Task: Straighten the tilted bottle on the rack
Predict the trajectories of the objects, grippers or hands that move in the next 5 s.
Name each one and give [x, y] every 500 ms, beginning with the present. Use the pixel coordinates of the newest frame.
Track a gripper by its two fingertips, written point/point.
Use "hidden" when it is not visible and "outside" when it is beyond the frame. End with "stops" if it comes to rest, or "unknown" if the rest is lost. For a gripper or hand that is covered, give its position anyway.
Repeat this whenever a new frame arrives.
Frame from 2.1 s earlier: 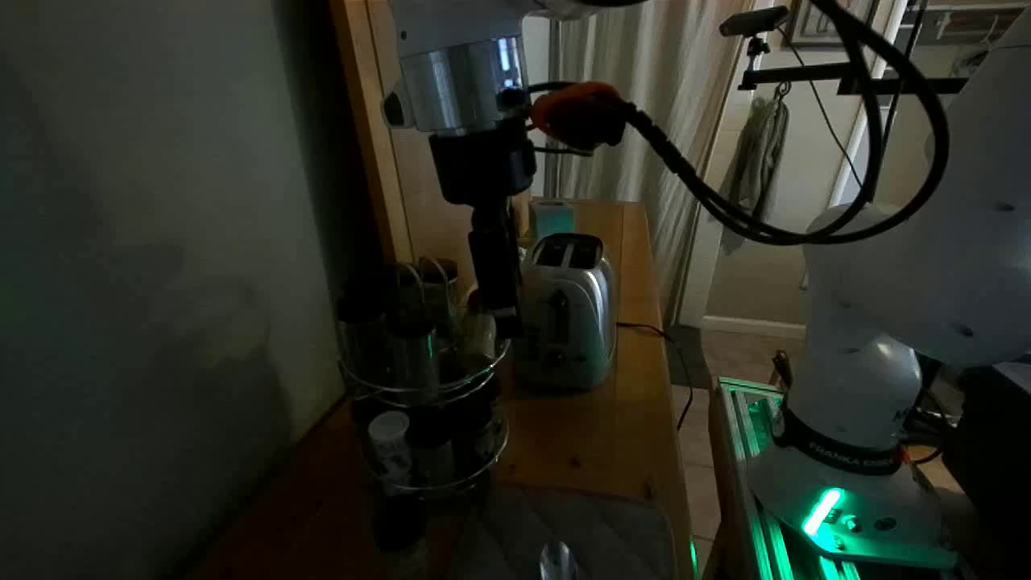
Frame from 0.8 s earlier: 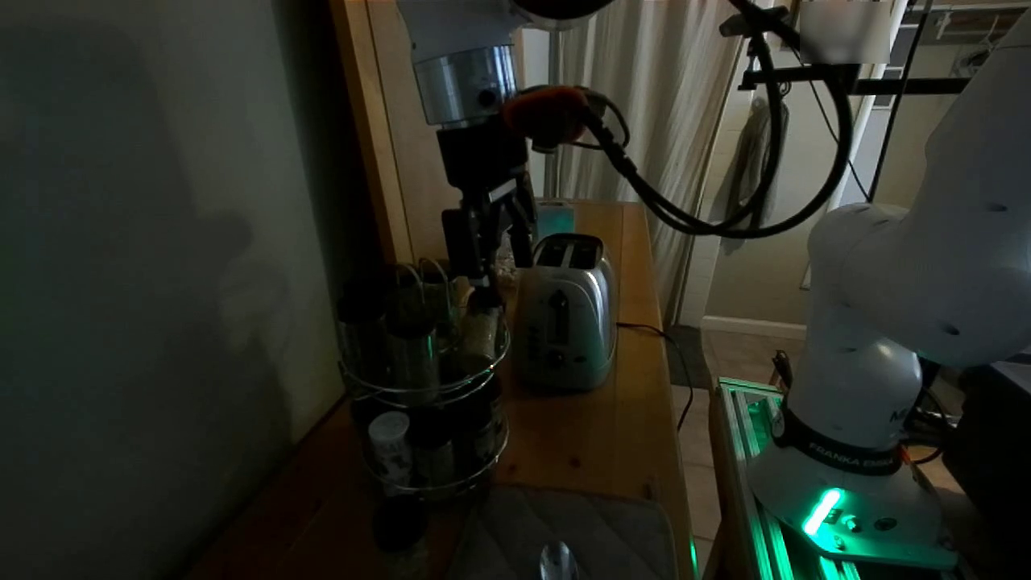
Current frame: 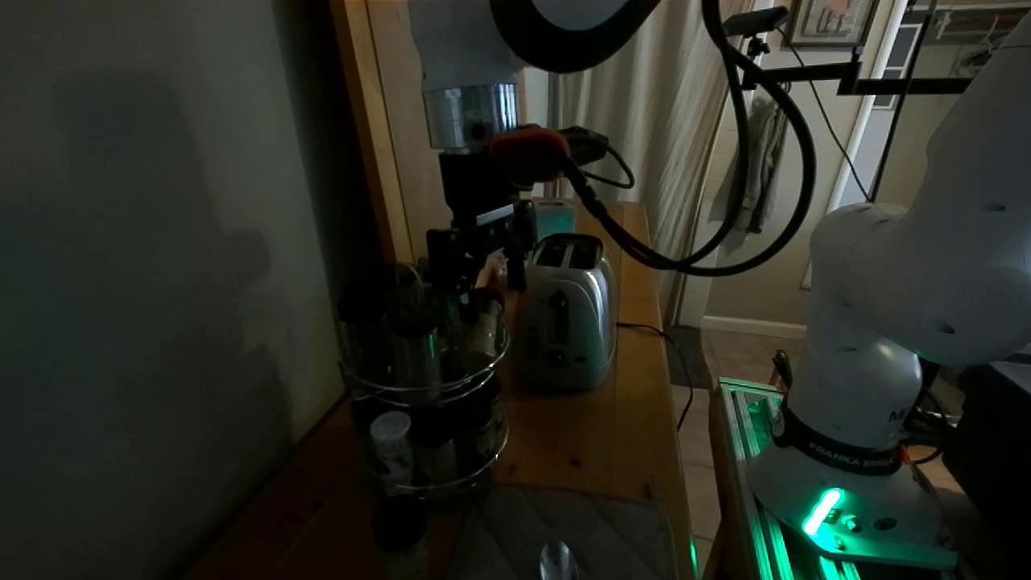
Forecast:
gripper: [516, 289]/[471, 318] [513, 292]/[469, 316] [521, 286]/[469, 313] [521, 263]/[468, 283] [526, 268]/[472, 285] [523, 286]/[469, 296] [507, 299]/[469, 301] [507, 299]/[466, 300] [508, 301]/[468, 302] [499, 301]/[469, 302] [497, 295]/[468, 295]

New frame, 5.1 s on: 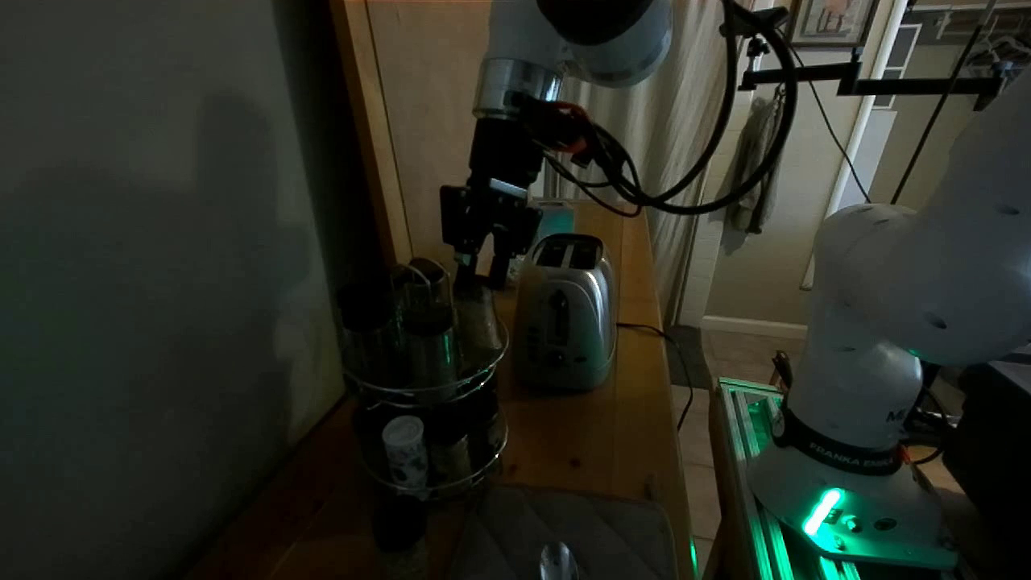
black-capped bottle of beige spice: [477, 317] [476, 318] [475, 318] [473, 319] [471, 325] [469, 333] [470, 345] stops
gripper: [495, 288]/[466, 287] [485, 276]/[458, 279] [487, 275]/[461, 280] [490, 277]/[468, 284] [490, 279]/[471, 285] [496, 291]/[481, 298] [499, 300]/[487, 309] [502, 298]/[486, 308] [515, 306]/[491, 321] [509, 313]/[481, 326] [500, 321]/[471, 329]

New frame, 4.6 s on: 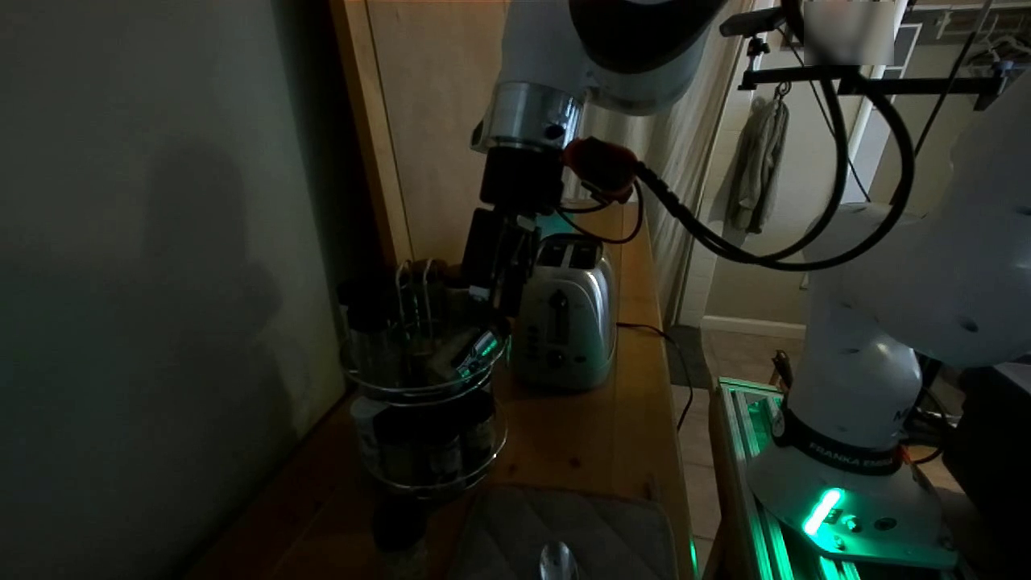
black-capped bottle of beige spice: [469, 346] [468, 347] [457, 351] [451, 353] [452, 352] [457, 349] [471, 342] [480, 331] [481, 323] [479, 319] [477, 314]
gripper: [507, 315]/[479, 326] [498, 323]/[469, 331] [487, 339]/[467, 346] [484, 341]/[465, 347] [484, 339]/[464, 345] [474, 317]/[450, 323] [470, 304]/[448, 314] [480, 292]/[447, 310] [481, 288]/[450, 304] [478, 279]/[447, 293] [473, 259]/[445, 268]

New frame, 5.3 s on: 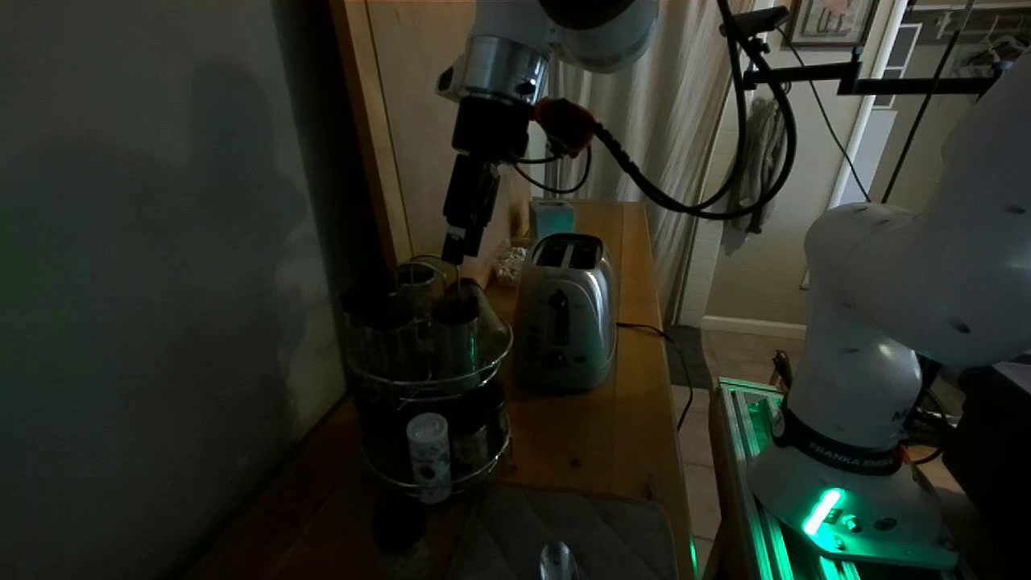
black-capped bottle of beige spice: [475, 311] [462, 307] [454, 305] [475, 312] [478, 316] stops
gripper: [469, 255]/[453, 263] [488, 275]/[481, 284] [507, 288]/[505, 298] [508, 295]/[506, 308] [487, 250]/[479, 255] [485, 256]/[489, 260] [481, 280]/[489, 284] [465, 296]/[475, 299] [466, 310]/[474, 313] [466, 304]/[471, 306] [473, 294]/[474, 294]

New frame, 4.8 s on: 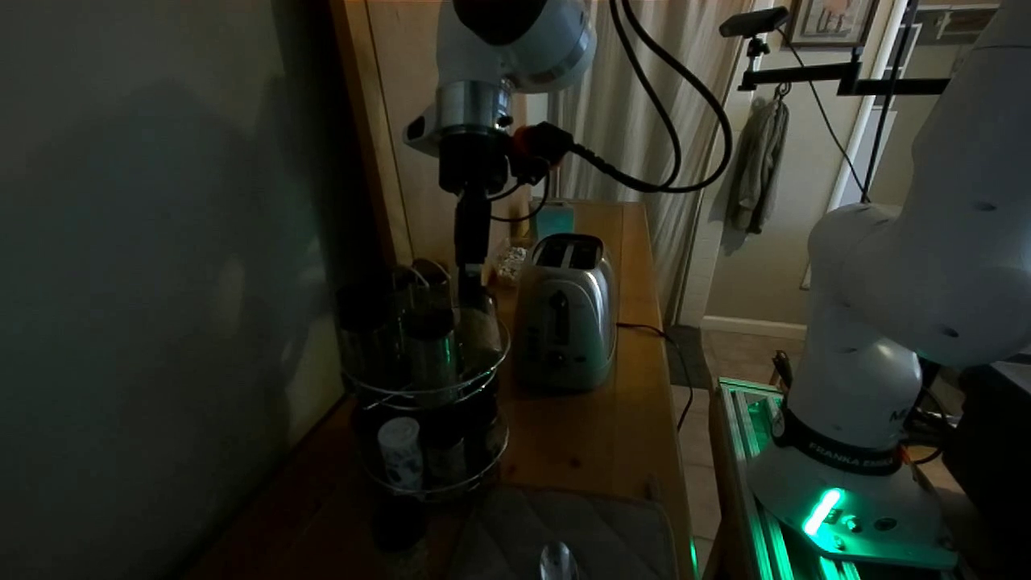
black-capped bottle of beige spice: [478, 322] [478, 327] [477, 336] [474, 341] stops
gripper: [470, 298]/[473, 299] [476, 299]/[478, 300] [484, 306]/[483, 309] [493, 308]/[483, 312] [511, 302]/[494, 304] [509, 302]/[494, 301] [501, 316]/[484, 316] [485, 322]/[467, 327] [481, 330]/[466, 336] [483, 324]/[466, 330] [493, 329]/[480, 339]

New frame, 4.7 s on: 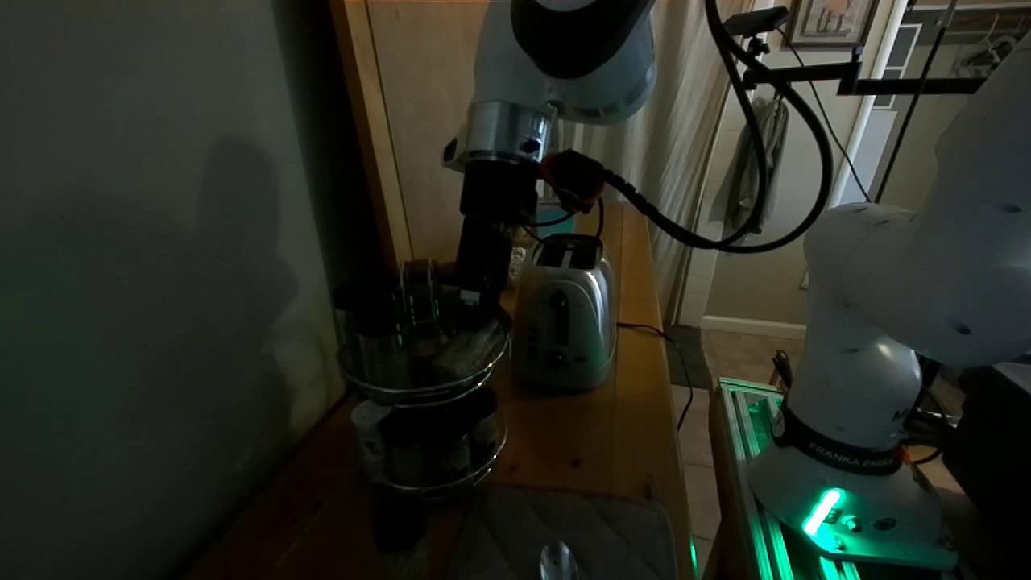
gripper: [487, 323]/[470, 331] [493, 333]/[483, 341] [491, 329]/[481, 335] [485, 315]/[472, 319] [491, 305]/[477, 313] [505, 290]/[493, 303] [498, 293]/[488, 311] [491, 294]/[483, 316] [483, 292]/[477, 320] [478, 291]/[473, 324] [472, 275]/[462, 328]

